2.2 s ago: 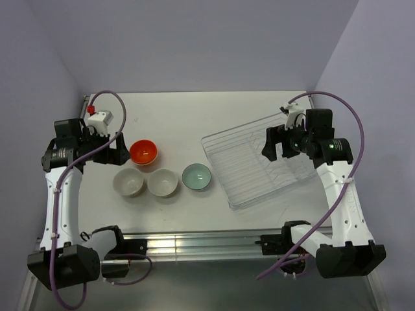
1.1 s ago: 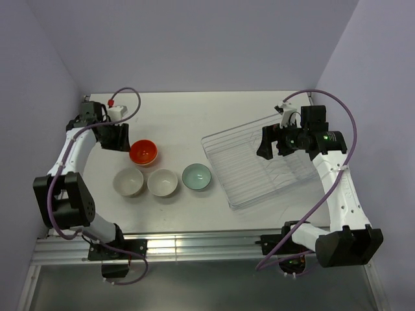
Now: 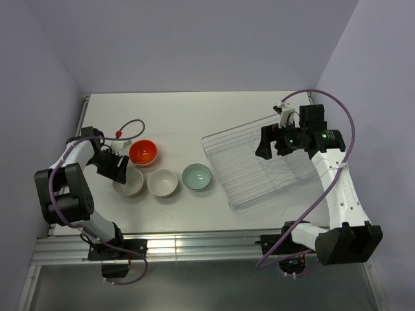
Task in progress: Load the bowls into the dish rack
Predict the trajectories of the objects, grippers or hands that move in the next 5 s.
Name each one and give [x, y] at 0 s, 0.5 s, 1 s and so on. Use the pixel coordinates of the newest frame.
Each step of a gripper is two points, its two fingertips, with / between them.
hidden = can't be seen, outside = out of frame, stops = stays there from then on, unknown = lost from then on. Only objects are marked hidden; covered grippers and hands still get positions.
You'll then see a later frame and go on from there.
beige bowl with leaf pattern: [128, 182] [128, 181] [135, 166] [170, 127] [213, 116] [232, 118] [233, 118] [233, 119] [233, 120] [234, 120] [237, 121]
robot's left gripper: [115, 178]/[125, 182] [122, 181]/[124, 181] [123, 165]/[124, 166] [168, 114]/[169, 115] [222, 121]/[223, 121] [229, 116]/[230, 117] [232, 119]/[233, 119] [232, 119]/[233, 119] [231, 120]/[237, 120] [232, 120]/[240, 121] [230, 121]/[241, 122]
robot's right gripper: [256, 153]/[274, 147] [255, 152]/[273, 147] [253, 141]/[271, 136] [248, 122]/[263, 117] [242, 117]/[252, 119] [240, 119]/[248, 123] [236, 122]/[243, 127] [237, 122]/[243, 126] [237, 123]/[244, 127] [237, 123]/[244, 127] [240, 122]/[247, 126]

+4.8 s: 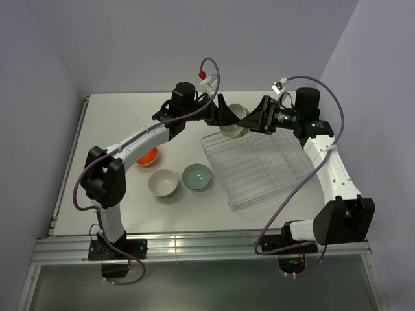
beige bowl with leaf pattern: [235, 121] [240, 121] [252, 122] [274, 128] [289, 137] [304, 145] [311, 152] [309, 158] [307, 162] stops
robot's left gripper: [232, 120]/[241, 121] [229, 121]/[240, 122] [225, 121]/[237, 122] [216, 115]/[229, 117] [204, 113]/[217, 114] [200, 114]/[213, 115] [194, 115]/[207, 116] [189, 115]/[203, 116] [187, 115]/[200, 116] stops
robot's right gripper: [238, 123]/[246, 127] [244, 121]/[252, 125] [253, 123]/[261, 128] [277, 130]/[288, 134] [297, 141]/[310, 143] [305, 146]/[320, 147] [306, 149]/[322, 148] [302, 158]/[319, 154] [298, 165]/[315, 159] stops

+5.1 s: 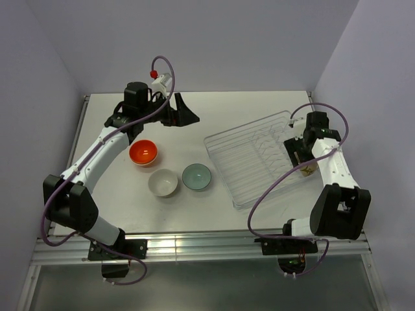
beige bowl with flower pattern: [163, 183] [163, 183] [163, 183] [163, 183] [163, 183] [163, 183] [166, 177] [178, 150] [215, 121] [227, 117] [231, 117]
robot's left gripper: [185, 118]/[199, 119] [184, 120]/[198, 121] [169, 129]/[184, 132] [141, 166]/[156, 171] [142, 174]/[153, 178] [151, 177]/[157, 180] [156, 178]/[157, 179] [165, 142]/[166, 142] [206, 117]/[207, 117] [222, 113]/[223, 113] [227, 112]/[228, 112]
robot's right gripper: [295, 165]/[314, 159] [292, 168]/[313, 160] [290, 152]/[311, 144] [279, 139]/[300, 133] [278, 139]/[298, 134] [277, 139]/[298, 134] [273, 138]/[293, 134] [267, 127]/[285, 125] [259, 115]/[269, 117] [242, 116]/[253, 120] [235, 119]/[245, 124]

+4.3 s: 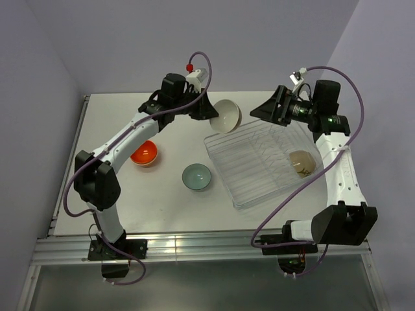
beige bowl with flower pattern: [226, 117] [229, 117] [233, 117] [235, 118] [236, 119] [237, 120] [248, 121] [276, 124] [288, 126] [291, 124] [293, 124]
robot's left gripper: [217, 114]/[218, 114] [226, 112]/[227, 113] [228, 114]/[229, 115] [228, 115]/[229, 115] [227, 116]/[236, 117] [223, 115]/[237, 117] [221, 115]/[236, 117] [199, 107]/[215, 108] [170, 102]/[186, 100] [166, 105]/[182, 102] [161, 109]/[176, 105]
robot's right gripper: [251, 112]/[261, 117] [235, 119]/[246, 123] [235, 119]/[244, 122] [235, 119]/[244, 122] [236, 122]/[244, 124] [237, 122]/[246, 124] [247, 122]/[257, 124] [272, 126]/[286, 126] [282, 129]/[297, 127] [288, 129]/[304, 124] [285, 129]/[301, 122]

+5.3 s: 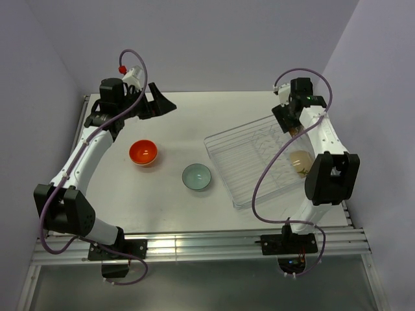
beige bowl with flower pattern: [290, 126] [289, 129] [288, 131] [286, 134] [284, 136] [281, 138] stops
robot's left gripper: [160, 110]/[175, 106] [159, 109]/[174, 106] [159, 112]/[174, 108] [159, 112]/[174, 108] [158, 113]/[174, 110] [158, 113]/[174, 110] [154, 121]/[170, 122] [151, 146]/[164, 152] [174, 165]/[183, 172] [182, 168]/[189, 173] [188, 172]/[189, 172]
robot's right gripper: [286, 130]/[301, 121] [284, 136]/[298, 127] [281, 139]/[295, 130] [281, 139]/[295, 130] [277, 140]/[294, 129] [273, 140]/[290, 128] [267, 124]/[287, 113] [257, 125]/[276, 116] [250, 146]/[266, 142] [257, 140]/[273, 136] [257, 138]/[272, 136]

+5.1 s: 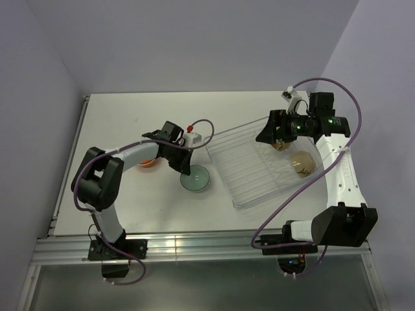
pale green bowl: [195, 178] [201, 159] [207, 150] [207, 160] [202, 171] [200, 175] [201, 180] [201, 183] stops
robot's left gripper: [189, 173]/[190, 174] [199, 150]/[199, 150] [205, 142]/[205, 142] [207, 138]/[207, 138] [201, 167]/[201, 167] [199, 171]/[200, 171] [202, 180]/[202, 180] [202, 183]/[202, 183] stops
robot's right gripper: [257, 138]/[271, 136] [251, 139]/[261, 139] [244, 141]/[249, 142] [241, 148]/[244, 152] [235, 154]/[239, 157] [222, 152]/[227, 148] [212, 172]/[217, 165] [211, 174]/[214, 169] [208, 179]/[211, 173] stops

